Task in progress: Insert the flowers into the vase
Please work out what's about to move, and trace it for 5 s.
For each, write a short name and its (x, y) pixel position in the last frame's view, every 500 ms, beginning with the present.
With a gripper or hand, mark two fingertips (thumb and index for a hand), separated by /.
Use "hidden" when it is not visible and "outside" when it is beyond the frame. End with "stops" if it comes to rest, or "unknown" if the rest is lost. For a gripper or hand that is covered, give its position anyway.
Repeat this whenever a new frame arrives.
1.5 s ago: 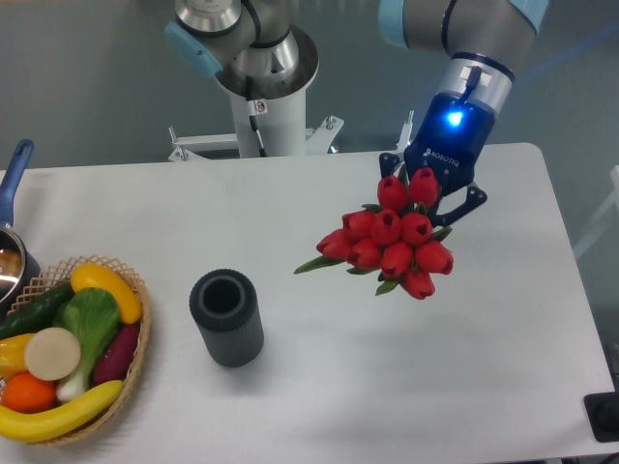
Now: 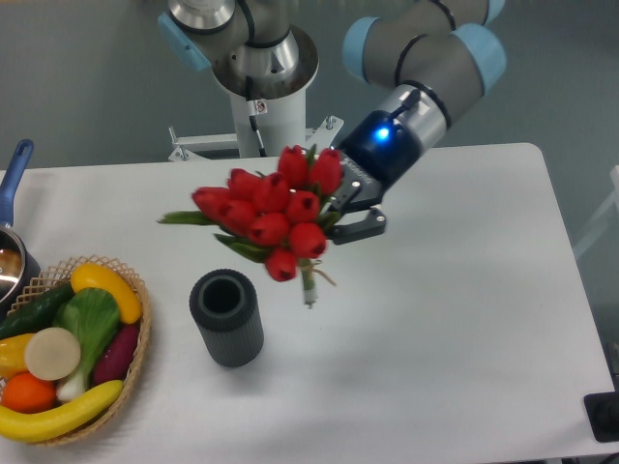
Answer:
red tulip bouquet: (271, 215) (220, 200) (194, 198) (188, 222) (195, 255) (200, 276) (197, 285) (194, 293) (195, 299) stops
human hand: outside outside outside (186, 450)/(235, 413) outside outside outside outside outside outside (196, 390)/(265, 359)
gripper: (291, 252)/(275, 237) (237, 236)/(223, 219) (216, 226)/(203, 209) (204, 254)/(192, 237) (212, 279)/(200, 262) (216, 295)/(206, 280) (217, 302)/(206, 287) (216, 311)/(201, 288) (235, 324)/(205, 281) (265, 311)/(225, 262) (379, 252)/(326, 225)

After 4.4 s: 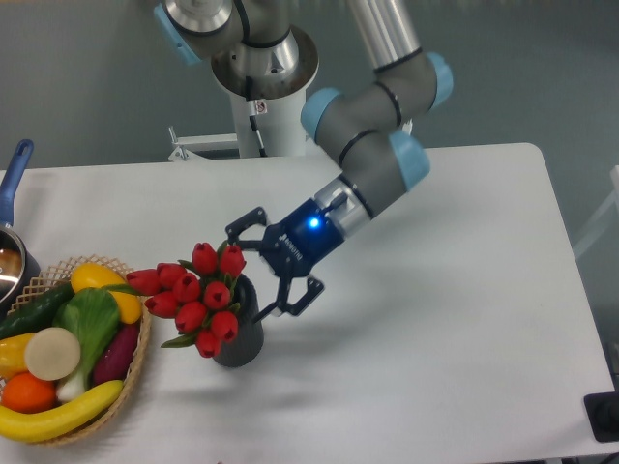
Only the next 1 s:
human hand: outside (195, 400)/(263, 368) (199, 356)/(270, 327)
gripper: (253, 322)/(215, 272) (346, 273)/(297, 239) (471, 185)/(414, 173)

